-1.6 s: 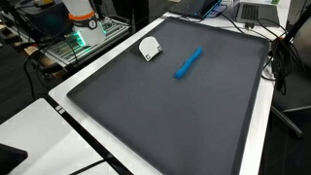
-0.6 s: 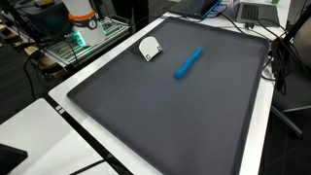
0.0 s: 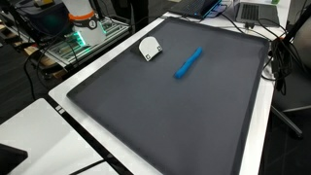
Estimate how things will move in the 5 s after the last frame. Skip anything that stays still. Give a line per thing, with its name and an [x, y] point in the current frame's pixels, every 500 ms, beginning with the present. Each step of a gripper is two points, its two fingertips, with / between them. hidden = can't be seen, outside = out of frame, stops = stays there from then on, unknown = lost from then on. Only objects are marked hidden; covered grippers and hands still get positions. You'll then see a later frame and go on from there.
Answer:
white dough cutter: [150, 49] [150, 49] [150, 49] [150, 49] [150, 49] [150, 49] [150, 48] [151, 48] [152, 47] [159, 29] [169, 8]
gripper: [124, 7]/outside [140, 12]/[133, 3] [145, 12]/[135, 4] [152, 19]/[141, 12] [157, 30]/[144, 24] [155, 39]/[142, 33] [156, 44]/[144, 39] [152, 46]/[147, 44] [153, 44]/[152, 44] [158, 30]/[157, 29] [171, 4]/[169, 3]

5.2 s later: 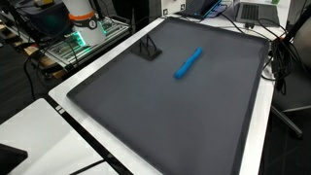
white dough cutter: [173, 1] [186, 2] [191, 6] [195, 11] [194, 24] [199, 33] [202, 37] [204, 40] [206, 42] stops
gripper: outside [188, 0]/outside [195, 7]/[195, 6] [196, 8]/[197, 7] [194, 24]/[195, 23] [199, 33]/[200, 32] [203, 36]/[203, 35] [205, 40]/[205, 39] [207, 40]/[208, 39] [207, 42]/[208, 41] [206, 43]/[207, 42]

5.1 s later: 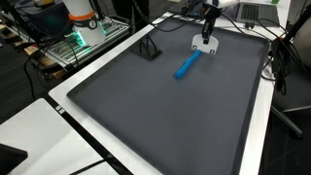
white dough cutter: [205, 44] [203, 45] [203, 45] [200, 44] [195, 43] [189, 42] [190, 35] [192, 34] [192, 37] [192, 41] [192, 44]
gripper: [206, 43]/[206, 42] [204, 44]/[205, 43] [204, 44]/[204, 43] [201, 44]/[202, 43] [195, 43]/[195, 42] [188, 42]/[189, 41] [191, 35]/[191, 34] [194, 32]/[194, 31] [193, 37]/[193, 36] [192, 41]/[192, 40] [193, 44]/[194, 43]

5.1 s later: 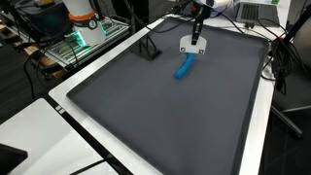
white dough cutter: [193, 45] [193, 46] [193, 47] [192, 48] [188, 47] [184, 46] [180, 44] [180, 40] [184, 37] [187, 40] [188, 47]
gripper: [194, 44]/[194, 43] [194, 45]/[194, 44] [194, 46]/[194, 45] [193, 47]/[194, 46] [193, 47]/[193, 46] [187, 46]/[187, 45] [180, 45]/[180, 44] [180, 39]/[181, 38] [185, 36]/[185, 35] [187, 40]/[188, 39] [189, 47]/[189, 46]

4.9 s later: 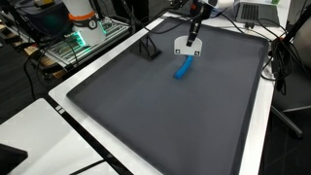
white dough cutter: [188, 46] [189, 51] [190, 52] [189, 53] [189, 54] [187, 55] [182, 54] [178, 52] [176, 47] [179, 41] [181, 42]
gripper: [188, 46]/[189, 45] [190, 50]/[191, 49] [191, 51]/[191, 50] [190, 53]/[190, 52] [189, 54]/[190, 53] [189, 54]/[189, 53] [183, 53]/[184, 52] [178, 53]/[178, 51] [177, 47]/[177, 46] [179, 41]/[180, 39] [182, 42]/[182, 41]

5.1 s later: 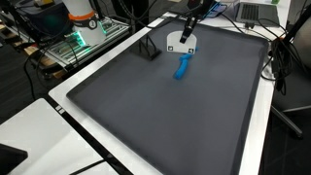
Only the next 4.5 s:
white dough cutter: [181, 43] [184, 51] [185, 54] [185, 57] [185, 59] [184, 60] [184, 60] [183, 61] [181, 60] [174, 59]
gripper: [182, 43]/[182, 42] [185, 50]/[185, 49] [186, 55]/[186, 54] [186, 57]/[186, 56] [186, 59]/[186, 58] [185, 60]/[185, 59] [184, 60]/[185, 59] [183, 60]/[184, 59] [181, 60]/[182, 59] [174, 60]/[174, 59]

